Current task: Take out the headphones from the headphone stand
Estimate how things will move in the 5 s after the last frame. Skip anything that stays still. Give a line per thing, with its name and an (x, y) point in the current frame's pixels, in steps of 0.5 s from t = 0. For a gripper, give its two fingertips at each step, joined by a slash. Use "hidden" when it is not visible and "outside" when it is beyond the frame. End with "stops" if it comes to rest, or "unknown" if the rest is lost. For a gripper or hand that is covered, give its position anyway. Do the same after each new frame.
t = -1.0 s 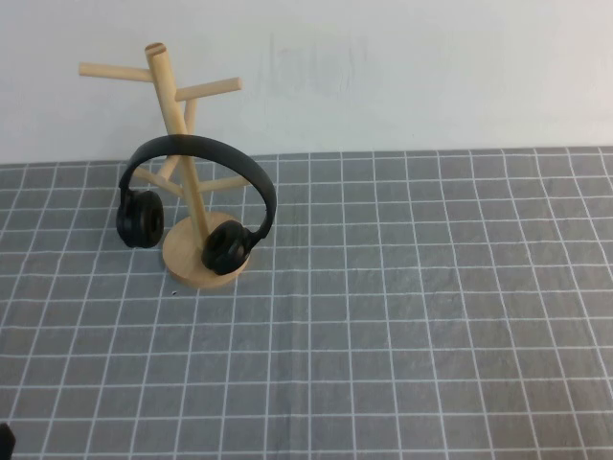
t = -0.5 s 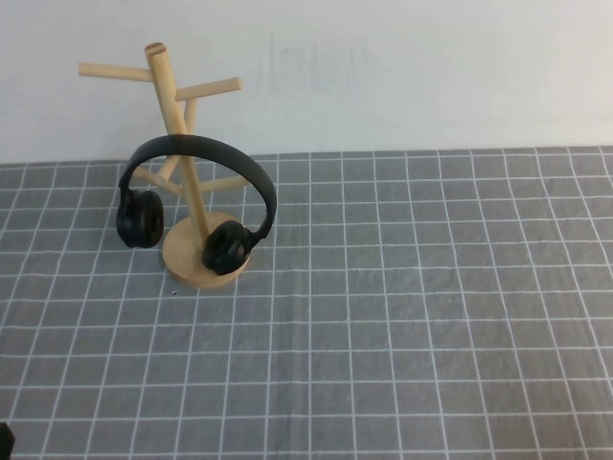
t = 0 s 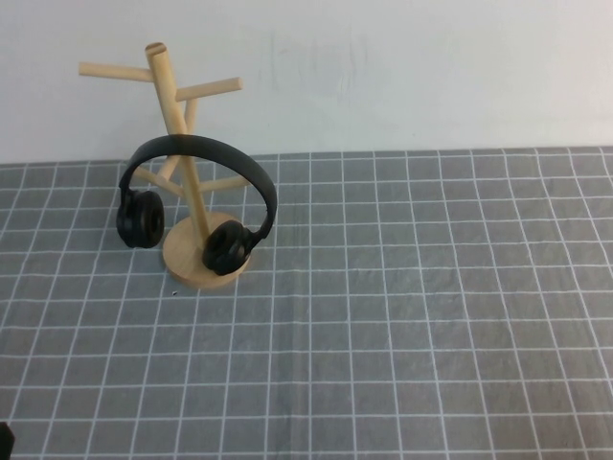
robot's left gripper: outside outside outside outside outside outside (151, 207)/(151, 207) (248, 272)/(248, 273) (215, 237)/(215, 237) (122, 250)/(122, 250) (96, 219)/(98, 220)

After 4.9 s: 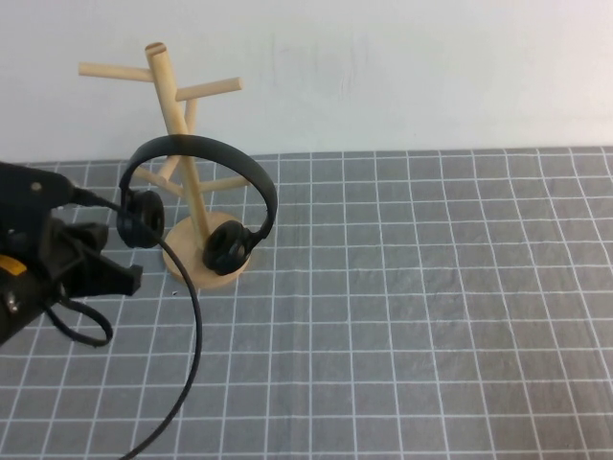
black headphones: (196, 202) (196, 202) (197, 204) (198, 206) (202, 264) (205, 370) (214, 392) stops
robot's left gripper: (99, 232)/(99, 232) (79, 175)/(125, 193) (112, 151)/(151, 169) (127, 151)/(131, 152) (124, 199)/(129, 202) (132, 337)/(137, 338) (137, 390)/(145, 390) (107, 333)/(138, 335) outside outside outside

